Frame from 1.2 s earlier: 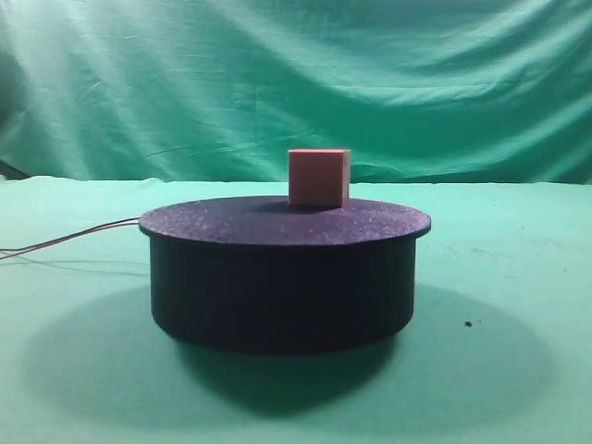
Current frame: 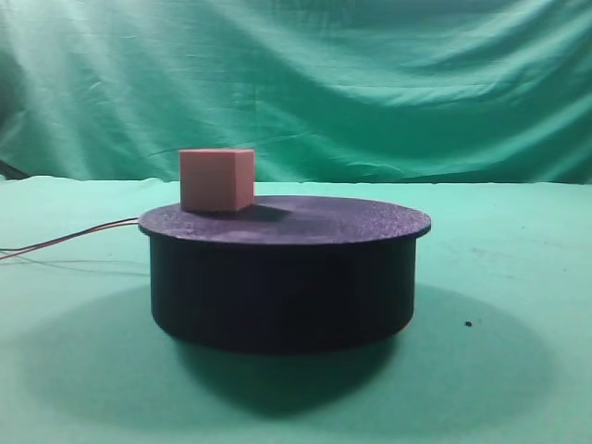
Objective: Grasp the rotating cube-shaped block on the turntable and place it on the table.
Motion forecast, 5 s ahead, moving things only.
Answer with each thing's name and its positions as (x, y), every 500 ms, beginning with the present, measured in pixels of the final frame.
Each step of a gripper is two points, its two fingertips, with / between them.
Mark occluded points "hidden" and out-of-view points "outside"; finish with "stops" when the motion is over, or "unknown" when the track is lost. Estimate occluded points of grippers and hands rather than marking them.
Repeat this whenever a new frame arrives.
pink cube block: (217, 179) (229, 185) (241, 191) (287, 193) (341, 191) (386, 151) (446, 115) (551, 215) (550, 238) (549, 261) (549, 280)
black robot gripper: outside outside outside (470, 59)/(500, 73) (376, 61)/(485, 101) (347, 76)/(470, 115) (421, 115)/(481, 124) (531, 216)/(572, 209) outside outside outside

